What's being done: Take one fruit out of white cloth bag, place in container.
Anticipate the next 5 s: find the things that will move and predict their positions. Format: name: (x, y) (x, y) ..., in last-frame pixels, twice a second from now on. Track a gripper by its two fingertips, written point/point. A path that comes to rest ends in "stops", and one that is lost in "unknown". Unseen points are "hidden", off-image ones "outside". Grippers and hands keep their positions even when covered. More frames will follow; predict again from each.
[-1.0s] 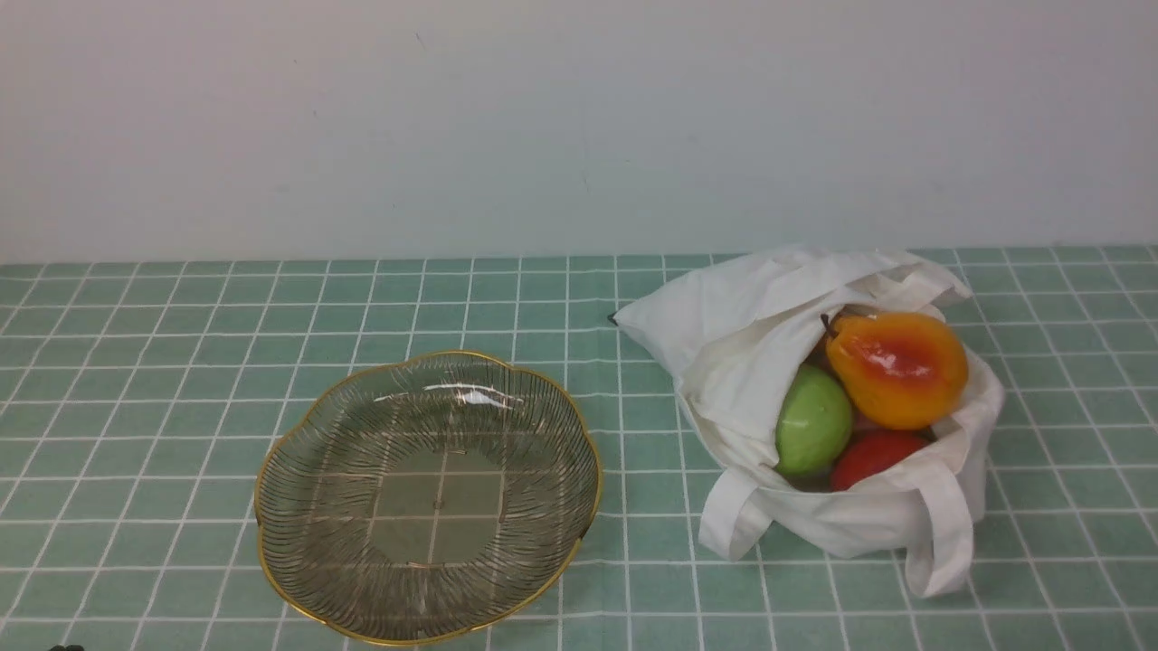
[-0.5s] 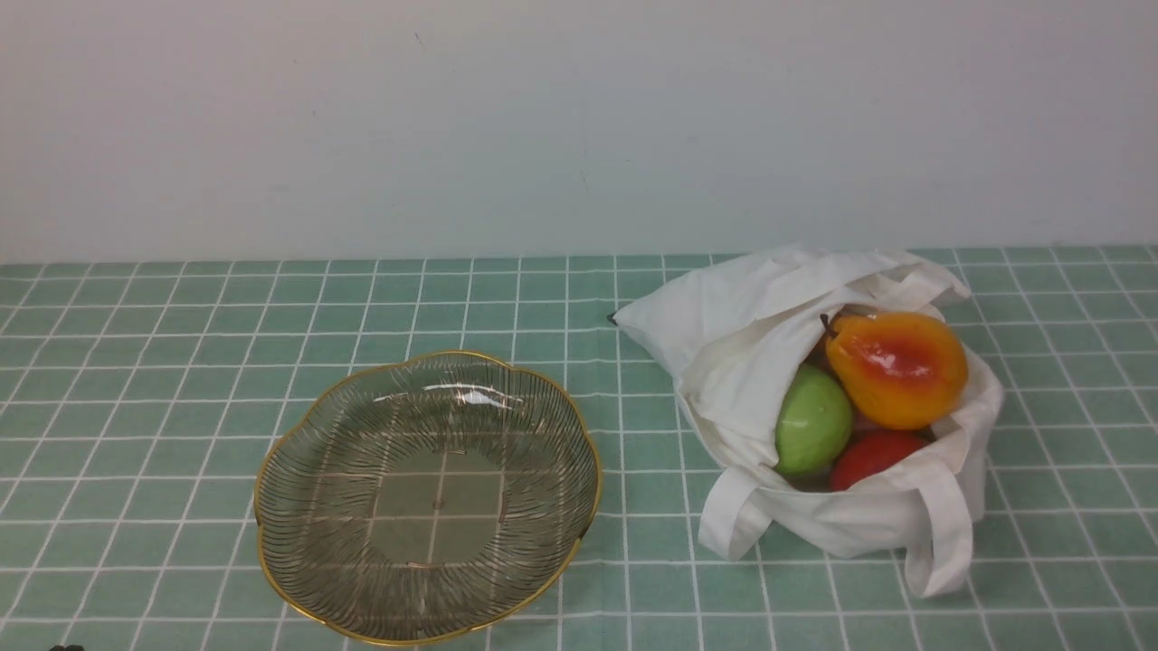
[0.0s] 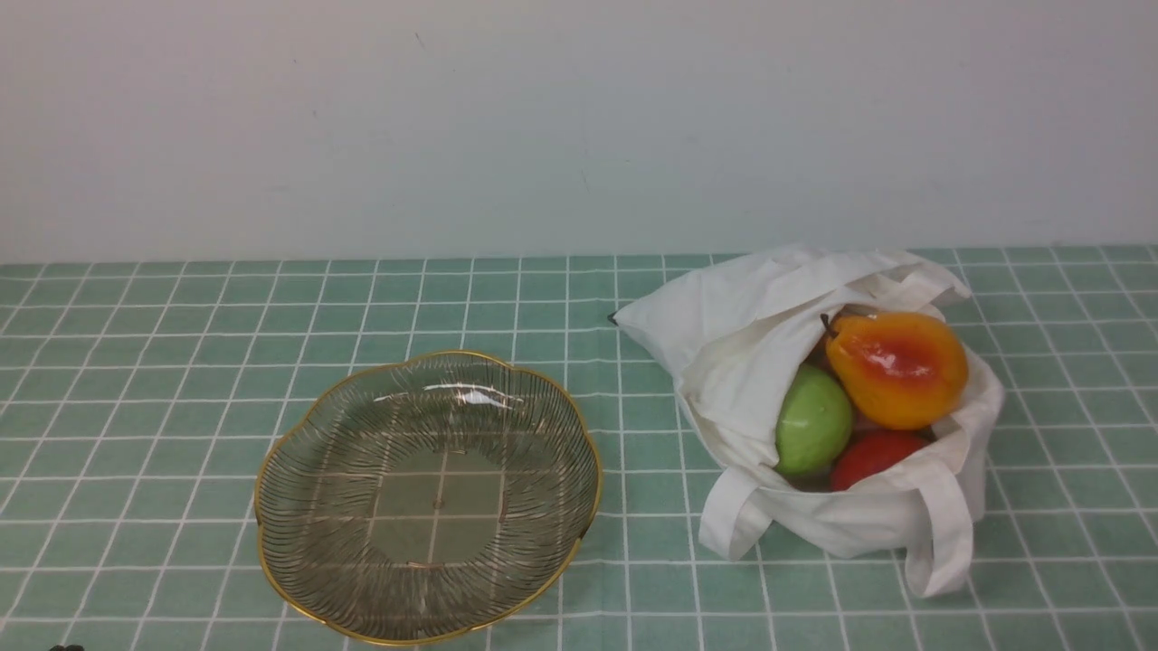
orange pear: (897, 369) (897, 369) (897, 369) (897, 369) (897, 369) (897, 369) (896, 374) (896, 376) (868, 262) (566, 426) (437, 487)
robot's right gripper: outside outside outside outside (1002, 375)/(1002, 375) (884, 345)/(930, 310) (851, 372)/(929, 322) (852, 369)/(926, 331) (827, 244)/(909, 217) (413, 402)/(491, 360) (416, 505)/(492, 456)

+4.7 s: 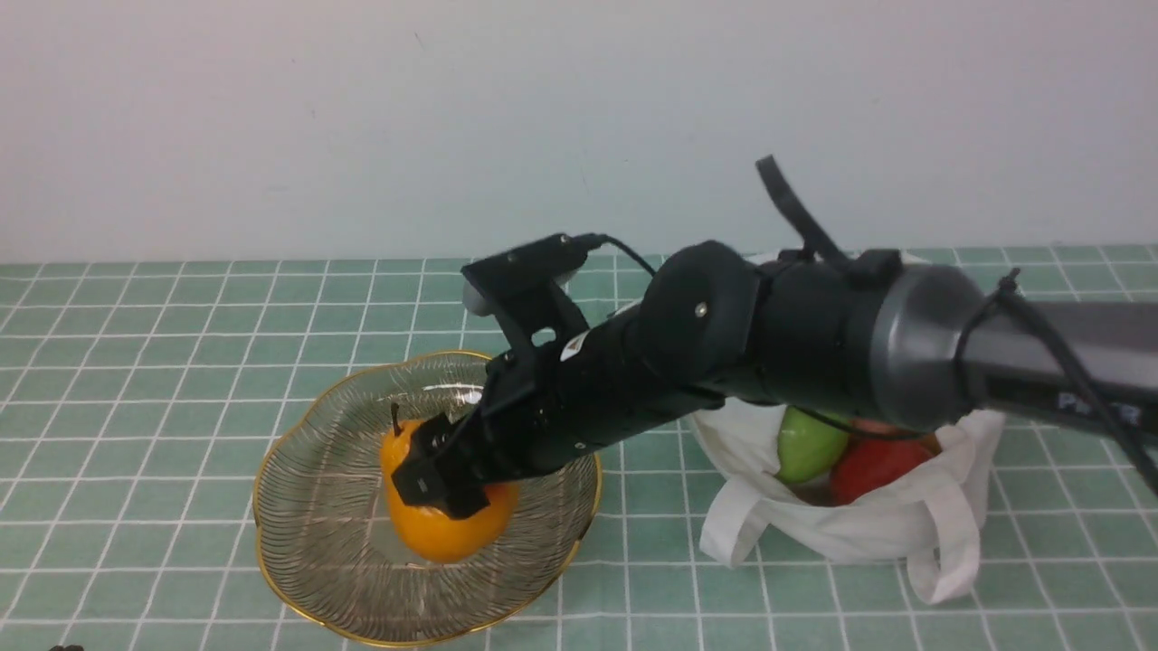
orange pear: (445, 492) (432, 484) (418, 475) (415, 464) (418, 450) (416, 458) (420, 445) stops
robot's right gripper: (408, 482)/(481, 437) (416, 501)/(494, 450) (524, 270)/(569, 251) outside outside outside outside outside outside stops

